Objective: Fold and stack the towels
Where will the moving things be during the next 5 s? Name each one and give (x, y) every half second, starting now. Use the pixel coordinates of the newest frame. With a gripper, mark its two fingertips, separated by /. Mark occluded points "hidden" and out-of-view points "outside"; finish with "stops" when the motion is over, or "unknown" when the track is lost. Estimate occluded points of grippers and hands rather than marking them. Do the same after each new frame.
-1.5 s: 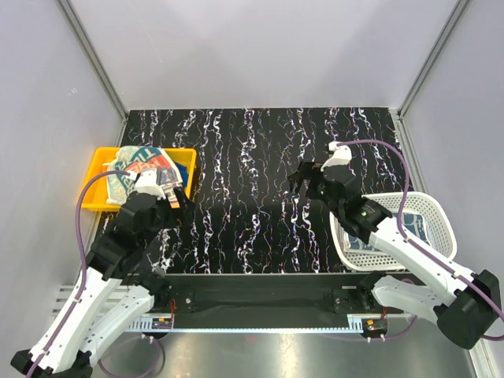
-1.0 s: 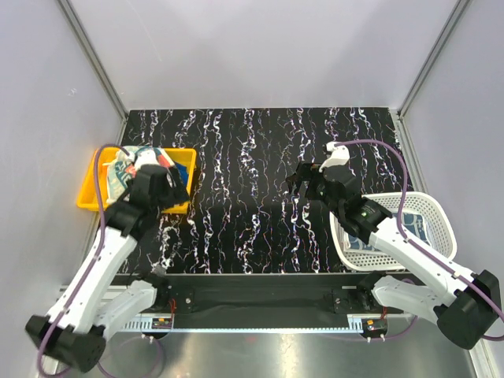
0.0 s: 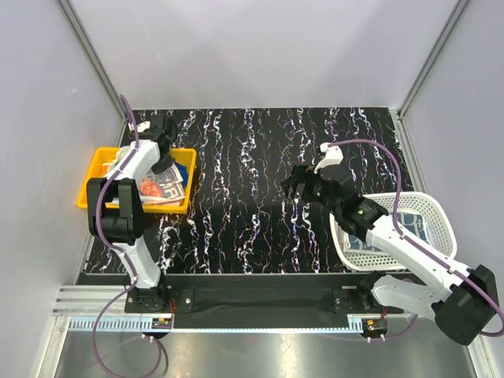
cream RABBIT-print towel: (145, 177) (167, 174) (189, 172) (235, 204) (282, 237) (282, 242) (280, 243) stops
robot's left gripper: (159, 172)/(161, 170) (160, 155)/(160, 155) (219, 150)/(219, 150) (263, 156)/(263, 156) (271, 225)/(271, 225) (277, 271)/(277, 271) (257, 260)/(257, 260) (246, 261)/(246, 261) (246, 261)/(246, 261) (245, 262)/(245, 262) (239, 262)/(249, 264)
robot's right gripper: (283, 183)/(307, 183) (282, 183)/(306, 183) (287, 173)/(312, 174) (297, 166)/(323, 169) (316, 166)/(344, 172) (292, 186)/(316, 188) (283, 208)/(297, 208) (272, 215)/(284, 214) (269, 220)/(277, 219) (272, 221)/(275, 221) (264, 207)/(264, 207)

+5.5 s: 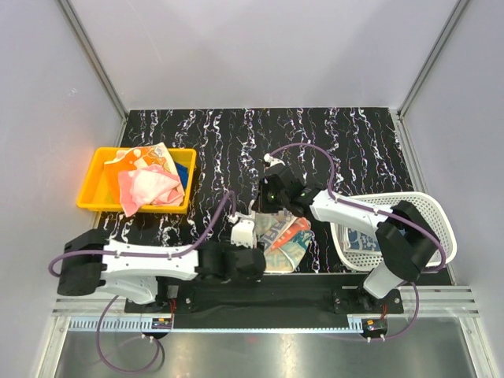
cream RABBIT-print towel: (279, 240) (278, 240) (277, 240) (277, 240) (276, 229) (261, 185) (257, 166) (257, 190) (250, 186) (259, 173) (259, 189)
robot's left gripper: (239, 263)/(260, 266) (244, 269)/(259, 272) (248, 274)/(260, 276) (250, 274)/(252, 274) (235, 250)/(235, 250) (219, 192)/(219, 192) (203, 149)/(203, 149) (195, 147)/(195, 147) (218, 126)/(218, 126) (229, 111)/(229, 111) (228, 154)/(228, 154)
robot's right gripper: (254, 208)/(254, 208) (253, 208)/(253, 208) (253, 208)/(253, 208) (253, 208)/(253, 208) (261, 194)/(261, 194) (287, 130)/(287, 130) (310, 102)/(310, 102) (290, 113)/(290, 113) (294, 117)/(294, 117) (291, 108)/(291, 108) (288, 159)/(288, 159)

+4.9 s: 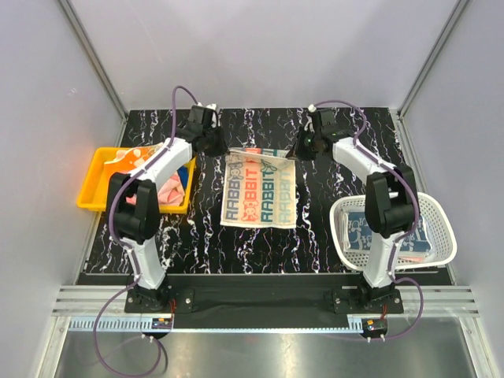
cream RABBIT-print towel: (259, 188) (259, 192) (259, 196) (259, 198) stops
robot's left gripper: (228, 152)/(228, 152) (228, 179)/(228, 179) (226, 184)/(226, 184) (224, 185)/(224, 185) (222, 199)/(222, 199) (221, 213)/(222, 213) (212, 218)/(221, 218) (217, 210)/(226, 211) (219, 216)/(226, 217) (218, 213)/(227, 214) (225, 206)/(233, 206)
robot's right gripper: (288, 157)/(288, 157) (290, 184)/(290, 184) (291, 190)/(291, 190) (290, 190)/(290, 190) (287, 205)/(287, 205) (288, 220)/(289, 220) (294, 221)/(301, 223) (287, 223)/(295, 225) (293, 223)/(293, 223) (290, 222)/(297, 223) (287, 223)/(293, 224)

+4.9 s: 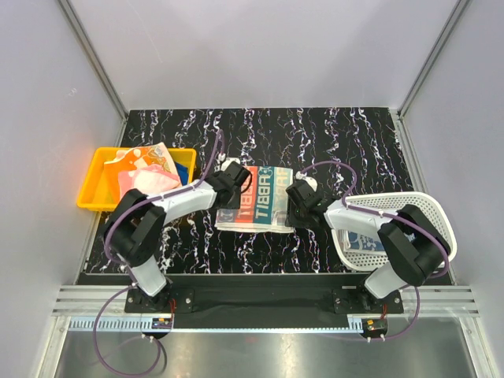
cream RABBIT-print towel: (256, 199) (256, 199) (256, 199) (256, 199) (257, 199) (257, 201) (257, 211) stops
robot's left gripper: (225, 204)/(234, 204) (224, 207)/(233, 208) (224, 207)/(233, 208) (225, 207)/(233, 208) (225, 207)/(233, 208) (226, 208)/(234, 208) (223, 223)/(233, 224) (227, 186)/(236, 186) stops
robot's right gripper: (287, 223)/(294, 224) (291, 223)/(291, 223) (292, 224)/(296, 224) (286, 226)/(292, 226) (290, 227)/(290, 227) (293, 230)/(293, 230) (294, 238)/(301, 238) (272, 192)/(273, 192) (255, 184)/(255, 184) (272, 178)/(272, 178) (288, 176)/(289, 176)

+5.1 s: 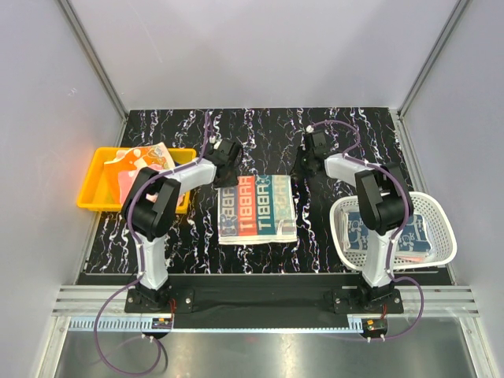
cream RABBIT-print towel: (257, 209) (255, 209) (255, 209) (255, 208) (255, 207) (256, 206) (257, 204) stops
robot's left gripper: (225, 185)/(232, 184) (215, 181)/(226, 180) (212, 183)/(223, 183) (212, 182)/(223, 181) (212, 179)/(224, 178) (216, 180)/(226, 178) (220, 174)/(227, 173) (221, 171)/(225, 170) (226, 169)/(226, 169) (223, 159)/(223, 159) (219, 178)/(219, 178)
robot's right gripper: (291, 175)/(292, 175) (291, 173)/(296, 175) (284, 173)/(292, 174) (283, 175)/(291, 175) (288, 176)/(288, 176) (290, 173)/(290, 173) (290, 172)/(290, 172) (292, 171)/(292, 171) (292, 169)/(292, 169) (293, 161)/(293, 161) (297, 181)/(297, 181)

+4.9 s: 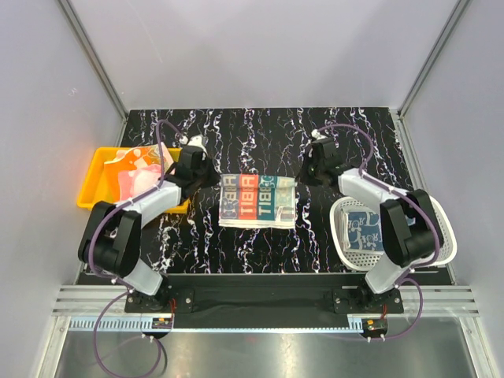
cream RABBIT-print towel: (257, 201) (257, 205) (258, 207) (258, 209) (258, 209) (258, 211) (256, 215) (250, 222) (245, 225) stops
robot's left gripper: (219, 177)/(219, 177) (217, 189)/(217, 189) (217, 197)/(217, 197) (218, 212)/(218, 212) (216, 215)/(219, 214) (227, 198)/(232, 198) (228, 218)/(231, 217) (215, 227)/(219, 227) (247, 214)/(260, 215) (267, 225)/(283, 226) (265, 227)/(283, 228)
robot's right gripper: (297, 180)/(297, 180) (296, 194)/(296, 194) (297, 203)/(297, 203) (297, 216)/(297, 216) (296, 218)/(300, 219) (290, 207)/(294, 208) (287, 228)/(289, 228) (281, 240)/(283, 240) (314, 193)/(325, 195) (334, 192)/(346, 195) (337, 194)/(348, 196)

